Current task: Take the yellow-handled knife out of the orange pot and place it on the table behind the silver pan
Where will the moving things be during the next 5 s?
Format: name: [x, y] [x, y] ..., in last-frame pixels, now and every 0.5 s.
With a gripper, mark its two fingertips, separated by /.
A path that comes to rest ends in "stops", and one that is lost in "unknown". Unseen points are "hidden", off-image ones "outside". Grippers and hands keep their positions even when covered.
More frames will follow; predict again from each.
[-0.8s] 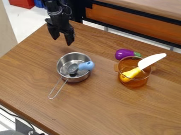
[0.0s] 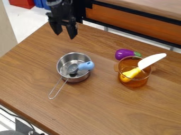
yellow-handled toy knife: [142, 67] [142, 67] [142, 67] [142, 67] [142, 67] [142, 67] [141, 66] [139, 65] [128, 54] [115, 41] [102, 34]
black robot gripper: [58, 34]/[72, 38] [91, 37]/[106, 44] [113, 43]/[128, 52] [120, 54]/[134, 65] [126, 65]/[139, 77] [126, 69]/[137, 78] [126, 71]/[135, 78] [126, 71]/[134, 78] [116, 63]/[123, 69] [103, 53]/[110, 58] [90, 47]/[97, 51]

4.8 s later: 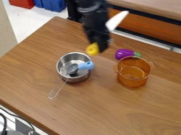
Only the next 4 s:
yellow-handled toy knife: [107, 33] [94, 35] [81, 37] [79, 38] [80, 39] [77, 40] [75, 41] [73, 43] [72, 44]
black robot gripper: [95, 47]/[102, 52] [82, 47]/[88, 51] [69, 46]/[74, 50] [68, 47]/[73, 50] [69, 46]/[74, 50] [64, 43]/[71, 48] [61, 38]/[69, 44] [57, 33]/[67, 40] [55, 30]/[66, 37]

